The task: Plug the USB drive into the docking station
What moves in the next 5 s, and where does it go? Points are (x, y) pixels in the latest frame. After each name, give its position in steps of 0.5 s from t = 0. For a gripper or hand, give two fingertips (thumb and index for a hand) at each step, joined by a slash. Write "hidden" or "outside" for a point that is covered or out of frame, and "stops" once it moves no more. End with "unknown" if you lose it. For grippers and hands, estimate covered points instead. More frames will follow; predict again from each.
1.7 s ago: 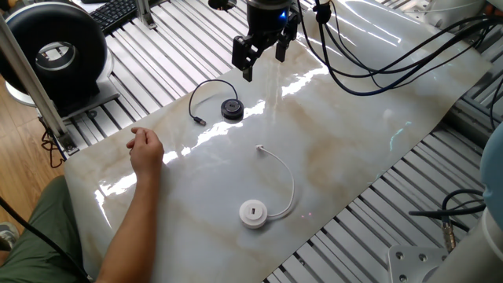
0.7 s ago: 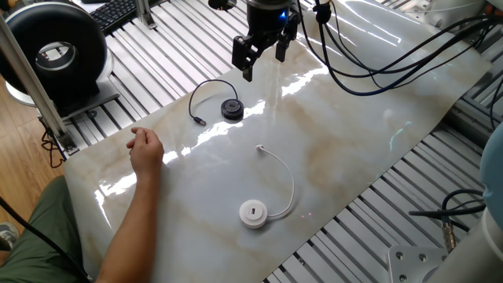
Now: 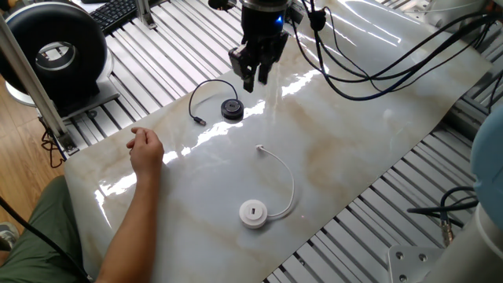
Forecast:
human hand: (139, 130)/(133, 130) (139, 130)/(133, 130) (139, 130)/(133, 130) (139, 130)/(133, 130) (139, 130)/(133, 130) (139, 130)/(133, 130) (139, 130)/(133, 130) (139, 130)/(133, 130) (139, 130)/(133, 130) (140, 130)/(133, 130) (148, 133)/(148, 131)
gripper: (254, 87)/(254, 87) (251, 91)/(251, 91) (259, 85)/(260, 84) (259, 82)/(260, 81) (260, 85)/(260, 84) (262, 88)/(262, 87) (261, 89)/(261, 89) (260, 85)/(261, 85) (262, 93)/(262, 92) (254, 106)/(254, 106) (250, 111)/(251, 111)

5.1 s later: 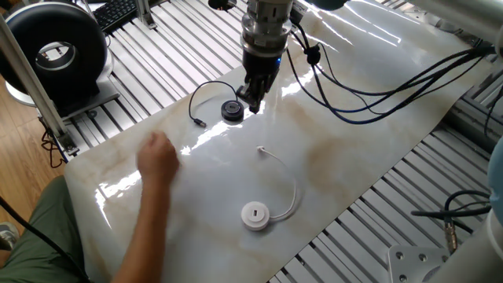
white round USB hub with cable: (260, 208) (258, 194) (250, 185) (241, 186) (242, 191) (239, 187) (232, 178) (247, 182) (258, 188) (244, 183) (237, 181)
human hand: (152, 134)/(156, 132) (202, 161)/(213, 157) (227, 181)/(244, 173) (219, 186)/(236, 176) (221, 188)/(237, 180) (217, 187)/(234, 178) (210, 181)/(230, 170) (226, 182)/(248, 175) (239, 185)/(263, 182) (225, 181)/(249, 176) (275, 168)/(288, 164)
gripper: (252, 112)/(252, 112) (260, 119)/(260, 118) (247, 128)/(248, 127) (257, 116)/(257, 116) (259, 118)/(259, 118) (257, 121)/(257, 120) (260, 117)/(260, 116) (278, 101)/(278, 101) (284, 103)/(284, 103) (268, 115)/(269, 115) (261, 120)/(262, 120)

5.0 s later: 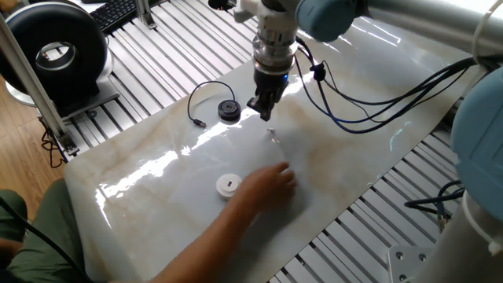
white round USB hub with cable: (237, 181) (237, 179) (237, 176) (238, 179) (238, 184) (242, 184) (252, 181) (258, 178) stops
human hand: (275, 168)/(288, 164) (277, 158)/(287, 159) (277, 152)/(285, 155) (273, 155)/(279, 156) (270, 157)/(275, 157) (271, 150)/(277, 151) (274, 143)/(280, 145) (275, 137)/(281, 139) (274, 133)/(279, 134) stops
gripper: (262, 120)/(262, 120) (269, 119)/(277, 111) (271, 115)/(279, 106) (268, 117)/(276, 109) (264, 121)/(273, 113) (263, 121)/(272, 113) (262, 121)/(271, 114) (260, 123)/(269, 116) (261, 125)/(269, 119) stops

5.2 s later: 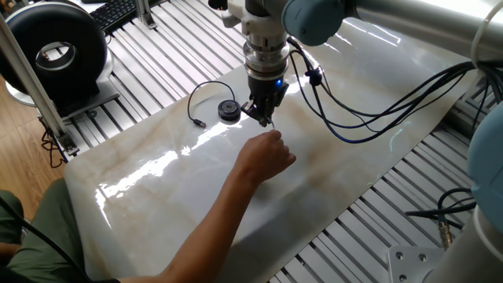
white round USB hub with cable: (260, 175) (262, 173) (265, 174) (264, 171) (261, 165) (258, 156) (256, 149) (259, 147) (259, 141) (258, 129) (258, 119)
human hand: (273, 131)/(279, 133) (273, 129)/(280, 130) (208, 132)/(219, 130) (181, 133)/(194, 131) (183, 132)/(195, 131) stops
gripper: (263, 125)/(266, 123) (266, 121)/(266, 121) (264, 117)/(264, 116) (256, 107)/(256, 107) (242, 99)/(242, 99) (235, 92)/(235, 91) (226, 88)/(227, 88) (230, 92)/(230, 92) (237, 80)/(237, 79) (238, 63)/(238, 62) (237, 49)/(238, 48)

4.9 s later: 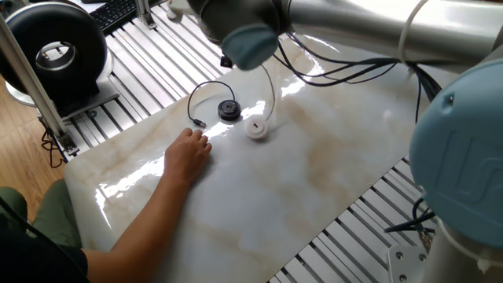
white round USB hub with cable: (258, 120) (256, 112) (257, 109) (261, 111) (258, 119) (254, 128) (251, 134) (247, 138) stops
human hand: (186, 130)/(198, 130) (186, 130)/(198, 130) (204, 120)/(218, 115) (198, 117)/(208, 112) (192, 118)/(201, 116) (188, 119)/(198, 119) stops
gripper: (238, 54)/(238, 53) (237, 40)/(237, 39) (238, 35)/(238, 34) (237, 55)/(237, 55) (236, 79)/(236, 79) (235, 93)/(235, 92) (232, 97)/(232, 97) (230, 100)/(231, 100) stops

